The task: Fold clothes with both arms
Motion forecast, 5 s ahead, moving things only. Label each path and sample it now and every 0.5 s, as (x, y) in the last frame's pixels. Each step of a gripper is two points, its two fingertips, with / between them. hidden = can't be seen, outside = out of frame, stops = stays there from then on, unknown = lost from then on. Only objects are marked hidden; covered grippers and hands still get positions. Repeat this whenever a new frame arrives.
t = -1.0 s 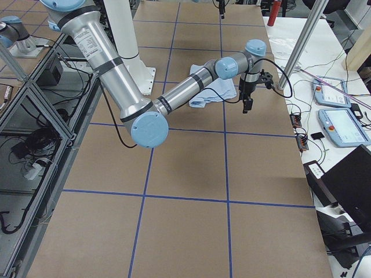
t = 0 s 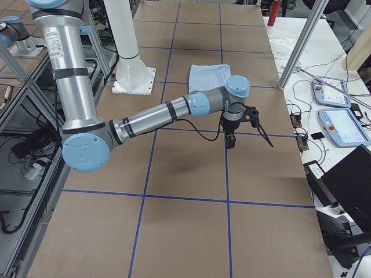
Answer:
robot's right gripper: (226, 130)/(229, 146) (217, 148)/(218, 165) (215, 154)/(214, 172) (206, 165)/(205, 184) (200, 171)/(197, 191) (198, 176)/(195, 196) stops

